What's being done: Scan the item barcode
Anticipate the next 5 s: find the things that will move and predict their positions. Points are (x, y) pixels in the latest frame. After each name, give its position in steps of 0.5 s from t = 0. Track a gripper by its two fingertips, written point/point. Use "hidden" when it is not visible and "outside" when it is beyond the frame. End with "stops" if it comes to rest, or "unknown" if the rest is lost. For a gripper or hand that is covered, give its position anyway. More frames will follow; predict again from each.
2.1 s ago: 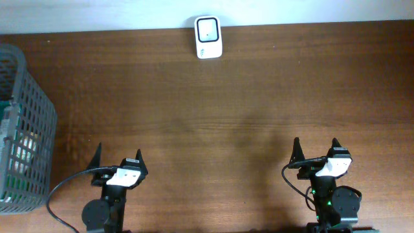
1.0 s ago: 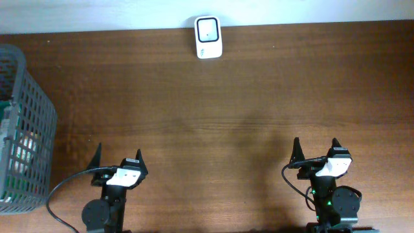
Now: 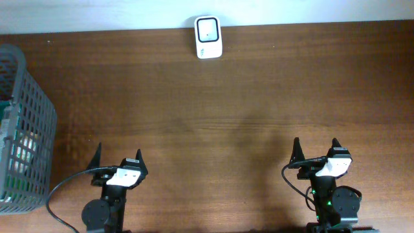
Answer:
robot's left gripper: (102, 145)/(137, 150) (102, 145)/(137, 150) (102, 145)/(137, 150) (102, 145)/(137, 150) (102, 145)/(137, 150) (102, 145)/(137, 150) (102, 145)/(137, 150) (102, 145)/(137, 150) (104, 144)/(139, 151) (105, 136)/(143, 146) (101, 77)/(139, 98)

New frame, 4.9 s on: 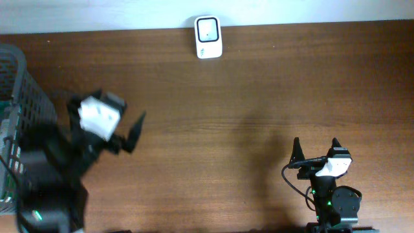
large green and white pouch: (6, 148) hidden hidden (6, 148) (6, 148) (6, 148) hidden hidden hidden (123, 59) (160, 87)
robot's left gripper: (102, 91)/(142, 111) (94, 49)/(132, 64) outside outside outside/(20, 126) outside/(20, 130) outside outside outside (182, 56)/(182, 56) (234, 107)/(234, 107)

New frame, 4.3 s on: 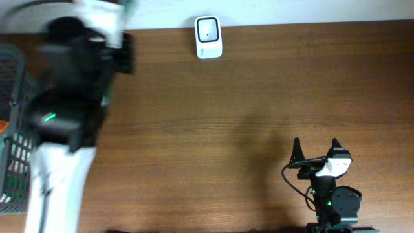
large green and white pouch: (109, 49) (145, 76) (182, 103) (219, 131) stops
robot's left gripper: (126, 29)/(126, 29) (220, 90)/(220, 90) (241, 121)/(241, 122) (239, 108)/(250, 122) (187, 41)/(205, 51) outside/(13, 42) outside outside/(9, 120) (7, 144)/(22, 129) (14, 138)/(14, 138) outside

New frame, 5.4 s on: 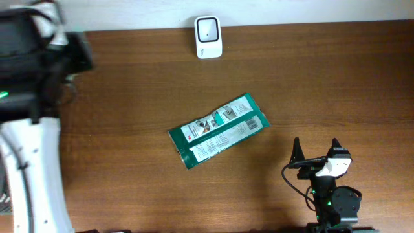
small mint green packet: (71, 50) (133, 86) (182, 114) stops
robot's left gripper: (87, 46)/(87, 46) (182, 94)/(182, 94) (183, 102)/(199, 105) (138, 37)/(166, 38) outside/(21, 48) outside/(10, 70) outside outside/(0, 113) outside/(14, 122) (5, 127)/(5, 127) outside

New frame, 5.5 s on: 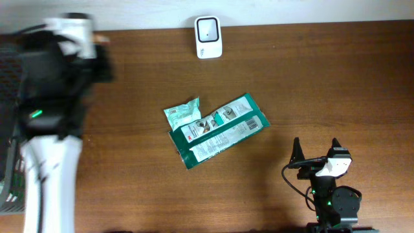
small orange packet: (97, 44) (215, 88) hidden hidden hidden (215, 100) stops
robot's left gripper: (103, 47)/(104, 47) (222, 81)/(223, 82) (224, 97)/(224, 97) (218, 94)/(231, 101) (212, 57)/(235, 68) (38, 34)/(82, 26) outside outside/(9, 145) (14, 198)/(28, 169) (20, 199)/(31, 176) (15, 188)/(24, 167)

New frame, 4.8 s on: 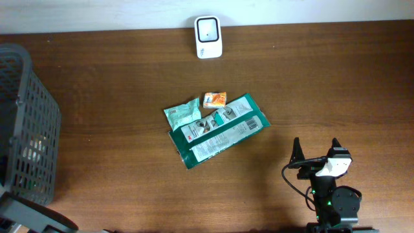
jar with green lid: (21, 184) hidden hidden (83, 70) (142, 107) (150, 123) stops
robot's left gripper: (19, 195)/(30, 173) outside/(2, 151) outside (70, 63)/(93, 52) (132, 101)/(152, 97) (140, 121)/(159, 118) (128, 86)/(161, 82) outside outside/(3, 143) (9, 178)/(40, 162) (17, 166)/(25, 163)

